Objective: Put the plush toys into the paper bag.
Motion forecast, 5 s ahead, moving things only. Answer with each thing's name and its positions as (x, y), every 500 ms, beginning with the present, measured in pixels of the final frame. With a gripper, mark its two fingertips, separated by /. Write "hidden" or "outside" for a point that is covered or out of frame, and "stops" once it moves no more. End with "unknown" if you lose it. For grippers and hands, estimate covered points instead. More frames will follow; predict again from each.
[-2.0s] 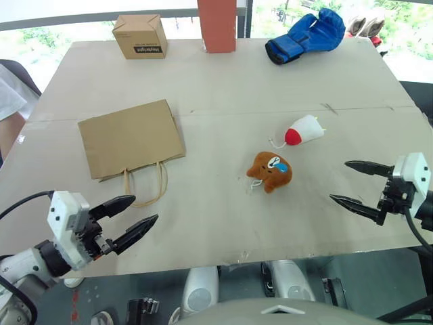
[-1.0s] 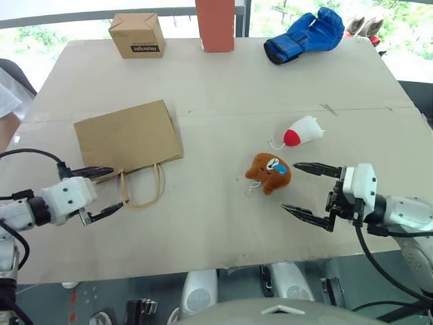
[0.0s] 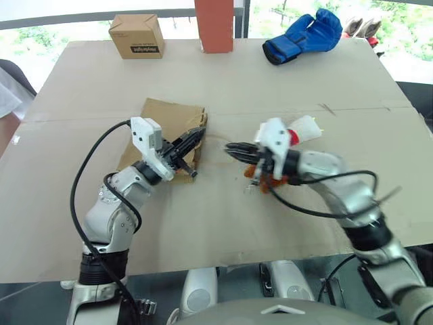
brown paper bag: (166, 141) (178, 148) (177, 153) (176, 150) (176, 146) (176, 142) (187, 146) (173, 149) (177, 150) (184, 146) (208, 149)
brown bear plush toy: (270, 171) (270, 171) (270, 171) (270, 172) (270, 172) (272, 171) (218, 135) (187, 150) (190, 150) (192, 144) (208, 141)
white and red plush toy: (304, 131) (304, 131) (304, 131) (304, 131) (304, 131) (304, 131) (304, 131) (304, 131) (304, 131) (302, 131) (300, 116)
left gripper: (204, 127)/(205, 129) (199, 115)/(201, 118) (176, 101)/(178, 104) (168, 102)/(171, 104) (182, 105)/(185, 107) (191, 107)/(194, 109) (204, 102)/(206, 105) (205, 105)/(207, 108) (185, 112)/(187, 114) (185, 93)/(187, 95) (191, 84)/(194, 87)
right gripper: (226, 145)/(225, 150) (196, 161)/(195, 165) (187, 169)/(186, 173) (201, 166)/(199, 173) (240, 165)/(235, 179) (272, 168)/(267, 179) (221, 137)/(219, 145) (184, 148)/(184, 157) (252, 110)/(235, 140) (292, 124)/(300, 138) (294, 108)/(291, 114)

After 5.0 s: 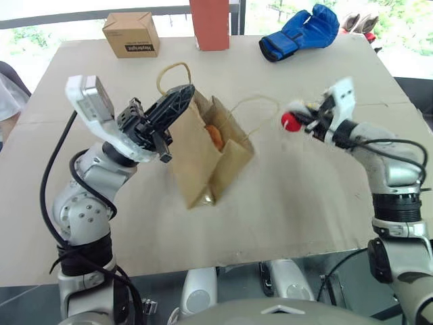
brown paper bag: (208, 149) (211, 155) (214, 158) (208, 159) (203, 161) (199, 167) (198, 173) (200, 170) (202, 165) stops
brown bear plush toy: (208, 141) (210, 148) (213, 153) (214, 158) (215, 164) hidden hidden hidden (212, 161) (211, 161) (216, 154)
white and red plush toy: (300, 116) (320, 77) (313, 60) (285, 106) (258, 152) (252, 160) (252, 159) (255, 152) (256, 149) (254, 137) (235, 136)
left gripper: (191, 84)/(194, 87) (196, 89)/(199, 92) (200, 93)/(203, 95) (197, 92)/(200, 95) (193, 91)/(197, 94) (196, 95)/(199, 99) (203, 102)/(206, 105) (205, 94)/(208, 97) (210, 98)/(213, 101) (209, 101)/(211, 105) (226, 93)/(229, 96)
right gripper: (294, 108)/(291, 114) (315, 69)/(312, 74) (309, 51)/(306, 58) (272, 91)/(270, 110) (235, 131)/(233, 162) (242, 139)/(237, 162) (249, 151)/(246, 159) (267, 134)/(265, 138) (263, 140)/(251, 158) (260, 134)/(253, 148) (241, 134)/(237, 143)

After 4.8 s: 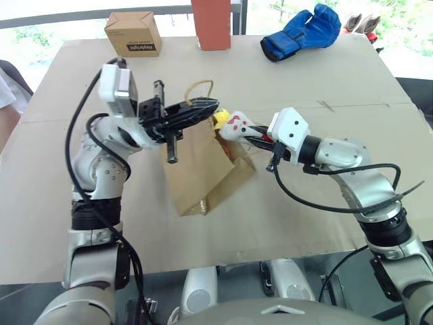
brown paper bag: (205, 164) (200, 166) (204, 159) (208, 154) (193, 155) (166, 153) (193, 152) (215, 154) (211, 156) (192, 156) (179, 155)
white and red plush toy: (239, 127) (229, 149) hidden hidden (210, 162) hidden (252, 149) (244, 158) (227, 141) (215, 156) (205, 165)
left gripper: (216, 100)/(219, 103) (241, 83)/(243, 87) (244, 75)/(247, 79) (240, 73)/(243, 76) (212, 89)/(215, 92) (198, 93)/(200, 95) (219, 74)/(222, 76) (225, 84)/(227, 87) (216, 95)/(219, 97) (199, 100)/(202, 103) (181, 99)/(184, 102)
right gripper: (248, 127)/(244, 137) (230, 144)/(228, 153) (227, 149)/(225, 157) (228, 147)/(226, 155) (217, 153)/(214, 163) (186, 153)/(185, 163) (218, 146)/(219, 156) (245, 154)/(245, 164) (230, 135)/(229, 144) (221, 139)/(219, 160) (237, 150)/(231, 171)

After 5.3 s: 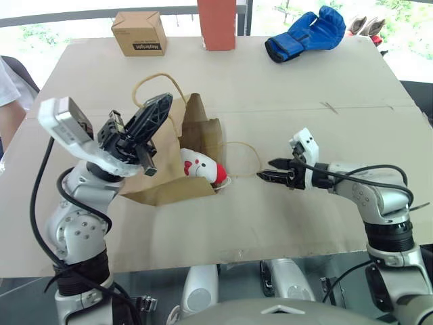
brown paper bag: (175, 154) (176, 159) (176, 159) (176, 159) (176, 159) (186, 153) (230, 123) (231, 126) (235, 125) (244, 118) (248, 124)
brown bear plush toy: hidden (189, 164) (189, 164) (189, 164) (189, 164) (189, 164) hidden (244, 126) (245, 125) hidden hidden
white and red plush toy: (201, 167) (208, 172) (208, 172) (208, 172) (208, 172) (212, 166) (228, 133) (229, 130) (231, 129) (233, 118) (238, 119)
left gripper: (169, 93)/(173, 96) (162, 94)/(165, 96) (160, 95)/(163, 97) (159, 94)/(163, 97) (158, 94)/(162, 96) (164, 93)/(167, 95) (181, 87)/(184, 88) (168, 97)/(185, 104) (202, 136)/(220, 152) (216, 124)/(237, 141) (215, 124)/(224, 129)
right gripper: (268, 162)/(256, 174) (245, 158)/(242, 160) (253, 161)/(248, 167) (248, 159)/(246, 161) (259, 163)/(256, 165) (247, 140)/(245, 142) (256, 100)/(253, 103) (290, 115)/(278, 129) (248, 148)/(246, 152) (223, 146)/(222, 150) (276, 154)/(267, 172)

